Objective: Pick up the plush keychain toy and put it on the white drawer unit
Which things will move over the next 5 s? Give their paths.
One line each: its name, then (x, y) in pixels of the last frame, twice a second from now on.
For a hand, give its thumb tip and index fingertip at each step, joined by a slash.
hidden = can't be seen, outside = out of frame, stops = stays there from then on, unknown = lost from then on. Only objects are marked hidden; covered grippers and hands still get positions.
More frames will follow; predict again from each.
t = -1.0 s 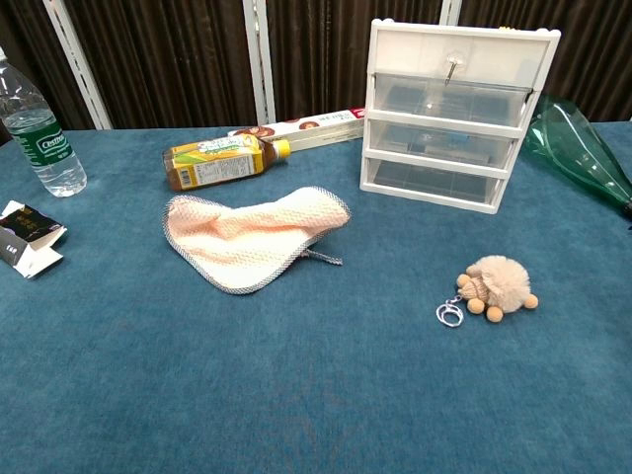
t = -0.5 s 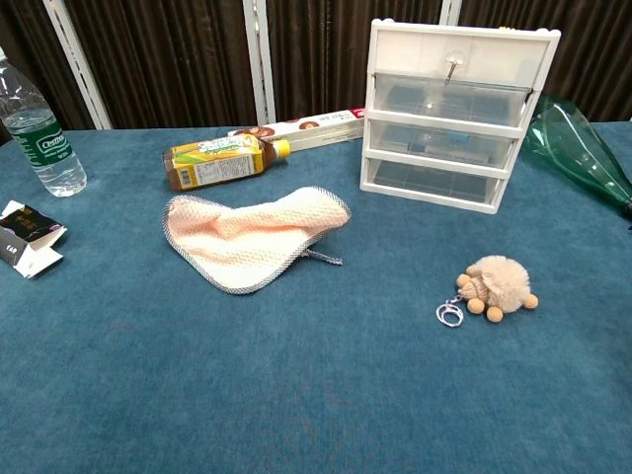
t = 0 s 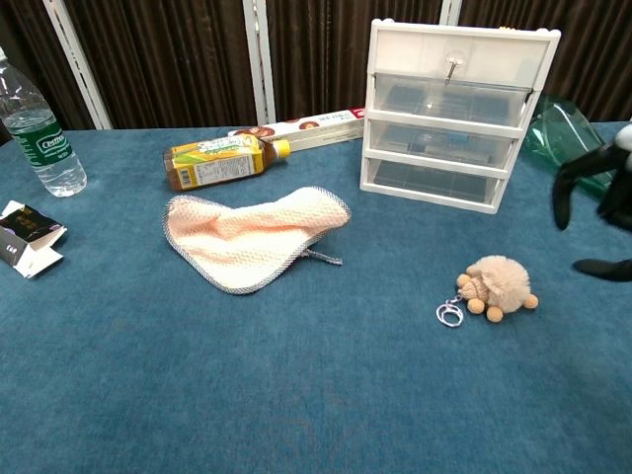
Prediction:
beige plush keychain toy: (493, 288) (493, 288) (493, 288) (493, 288) (493, 289) (493, 290) (494, 291) (448, 281) (441, 239) (438, 183) (441, 143)
robot hand: (574, 266)/(562, 228) (463, 319)/(453, 298) (457, 324)/(448, 306) (453, 326)/(445, 309) (454, 327)/(448, 315) (455, 328)/(454, 320) (457, 330)/(456, 323) (439, 269)/(436, 260) (451, 211)/(450, 201) (446, 147)/(446, 138) (449, 105)/(450, 96)

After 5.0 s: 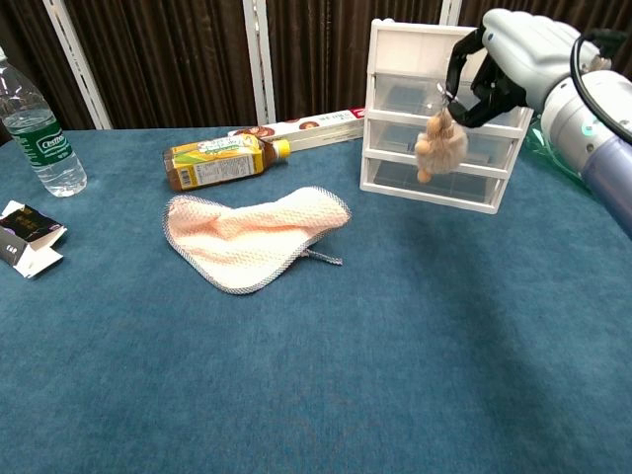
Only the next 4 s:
beige plush keychain toy: (441, 143) (454, 115) (436, 123) (436, 118) (438, 121) (436, 125) stops
robot hand: (449, 105)/(450, 96) (464, 76)/(465, 67) (452, 87)/(451, 79) (448, 82)/(448, 75) (455, 86)/(455, 79) (451, 101)/(450, 82) (449, 114)/(446, 42) (462, 96)/(472, 12) outside

